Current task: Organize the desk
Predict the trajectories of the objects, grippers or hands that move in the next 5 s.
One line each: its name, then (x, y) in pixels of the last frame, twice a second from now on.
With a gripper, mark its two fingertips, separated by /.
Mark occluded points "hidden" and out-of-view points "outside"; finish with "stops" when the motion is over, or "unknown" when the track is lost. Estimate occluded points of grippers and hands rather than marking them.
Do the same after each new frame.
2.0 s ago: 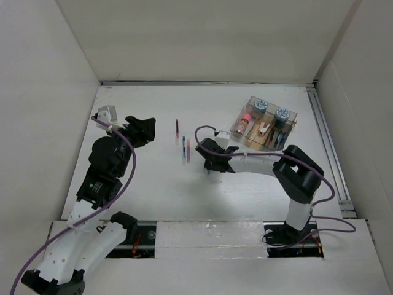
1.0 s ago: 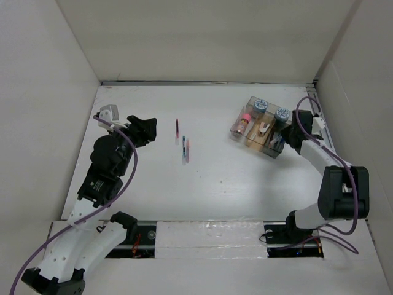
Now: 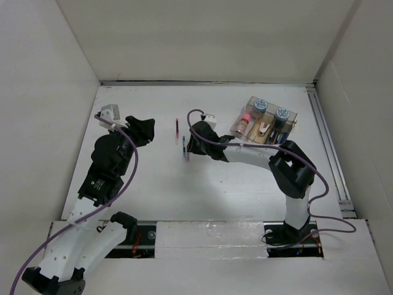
orange and lilac pen: (188, 151) (188, 151) (187, 151) (187, 151) (189, 150) (211, 143) (267, 128) (277, 137) (278, 140) stops
robot's right gripper: (189, 146)/(194, 147) (190, 148)/(194, 149) (190, 149)/(194, 149) (186, 149)/(190, 150) (188, 150)/(190, 150) (202, 154)/(202, 154) (268, 126)/(269, 126) (281, 132)/(281, 133) (255, 128)/(255, 128) (181, 151)/(188, 151) (185, 153)/(187, 153)

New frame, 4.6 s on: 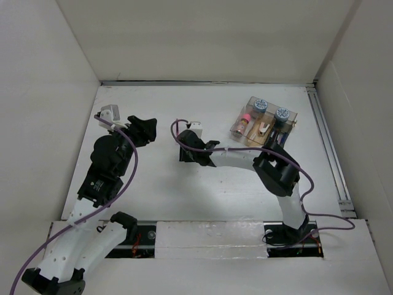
teal pen: hidden hidden hidden (280, 132) (273, 140) stops
robot's right gripper: (182, 155)/(188, 155) (187, 153)/(187, 153) (216, 144)/(216, 144) (276, 135)/(276, 135) (275, 131)/(277, 135) (201, 131)/(205, 133) (179, 138)/(185, 139) (178, 138)/(184, 139) (173, 137)/(179, 137) (176, 141)/(178, 141) (191, 149)/(191, 149)

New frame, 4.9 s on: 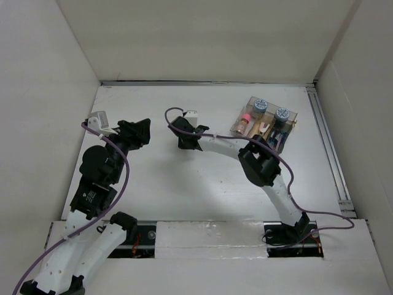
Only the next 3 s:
red pen: hidden (220, 136) (274, 131) (276, 135) (271, 140) hidden (271, 140)
robot's left gripper: (134, 122)/(148, 118) (135, 122)/(150, 119) (142, 122)/(157, 120) stops
robot's right gripper: (185, 145)/(186, 145) (216, 155)/(216, 155) (269, 135)/(270, 135) (273, 139)/(274, 140) (267, 135)/(271, 141) (216, 146)/(216, 146) (183, 182)/(186, 179)

